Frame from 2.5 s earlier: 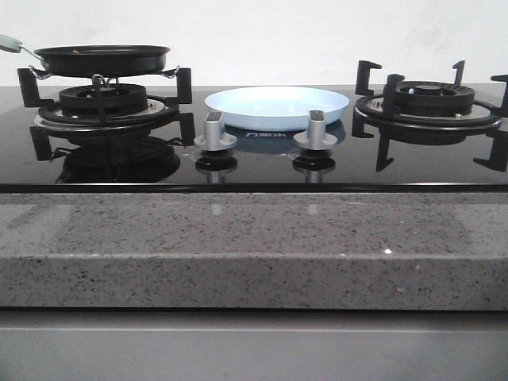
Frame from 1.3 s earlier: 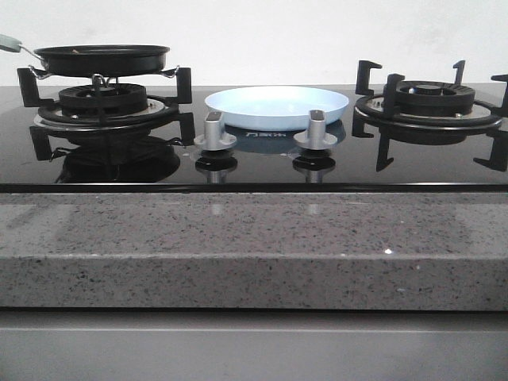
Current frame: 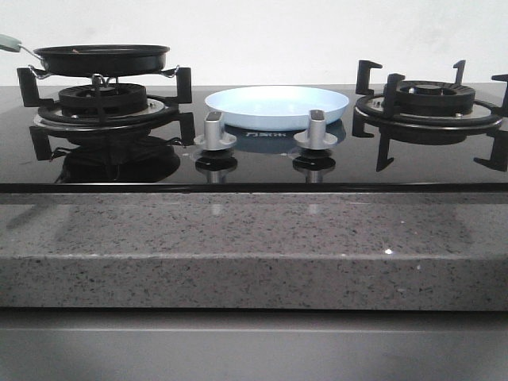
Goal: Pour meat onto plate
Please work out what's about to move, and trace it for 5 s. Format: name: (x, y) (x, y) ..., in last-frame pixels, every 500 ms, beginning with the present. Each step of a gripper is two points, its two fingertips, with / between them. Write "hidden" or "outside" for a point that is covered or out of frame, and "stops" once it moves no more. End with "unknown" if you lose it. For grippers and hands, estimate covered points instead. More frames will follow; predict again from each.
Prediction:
light blue plate: (277, 107) (277, 107) (277, 107) (277, 107) (277, 107) (277, 107) (277, 107) (275, 108) (269, 116) (260, 96) (252, 76)
robot's right gripper: outside outside outside (383, 8)/(427, 13) (338, 57)/(371, 60) (328, 87)/(349, 89) (325, 95)/(346, 97) (323, 104)/(341, 107) (324, 103)/(326, 103) (332, 16)/(334, 17) (332, 22)/(335, 23)

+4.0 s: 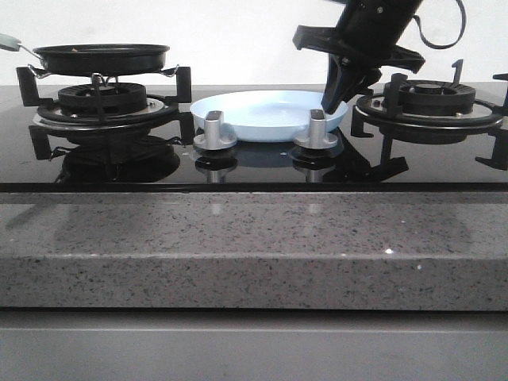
light blue plate: (269, 116) (260, 96) (252, 76) (253, 98) (256, 113) stops
robot's right gripper: (324, 103)/(326, 103) (332, 17)/(334, 17) (332, 21)/(334, 22) (327, 79)/(329, 80) (328, 83)/(331, 84) stops

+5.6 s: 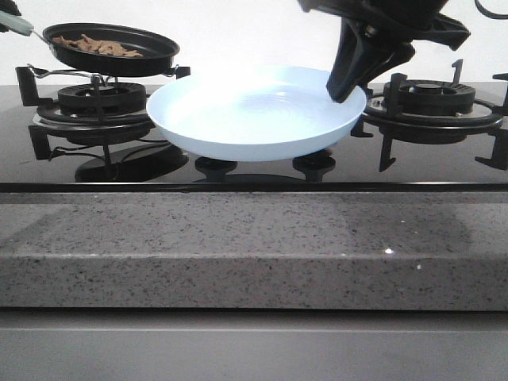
black frying pan: (108, 49) (100, 20) (114, 3) (187, 12) (241, 17) hidden hidden hidden (141, 2) (119, 10) (109, 38)
brown meat pieces: (97, 48) (91, 18) (128, 1) (191, 14) (240, 31) (243, 58) (246, 111) (254, 117) stops

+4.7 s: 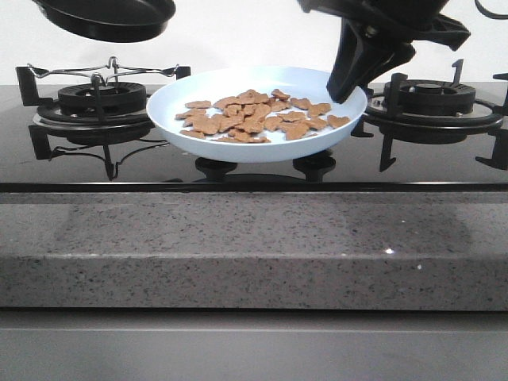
light blue plate: (256, 114) (256, 114) (256, 114) (256, 114) (256, 114) (256, 114) (256, 113) (275, 80) (277, 84) (268, 110) (268, 111)
black frying pan: (106, 14) (110, 51) (111, 54) (112, 58) stops
brown meat pieces: (254, 117) (254, 117) (254, 117) (254, 117) (254, 117) (254, 117) (254, 115) (272, 82) (274, 86) (265, 110) (264, 111)
robot's right gripper: (329, 85)/(332, 85) (329, 85)/(332, 85) (329, 85)/(332, 85) (329, 85)/(332, 85) (329, 85)/(332, 85) (329, 85)/(332, 85) (329, 85)/(332, 85) (344, 32)/(347, 33) (333, 67)/(335, 68) (319, 97)/(324, 98) (313, 24)/(334, 31)

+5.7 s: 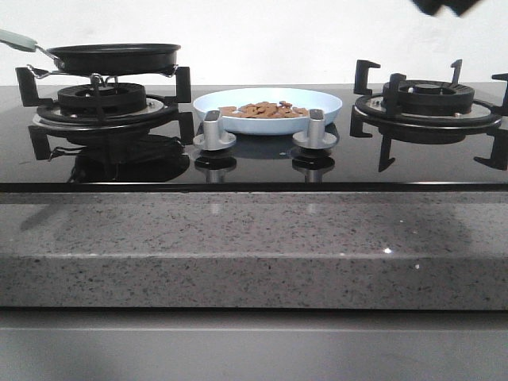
robot's right gripper: (418, 1)/(451, 6) outside outside outside stops

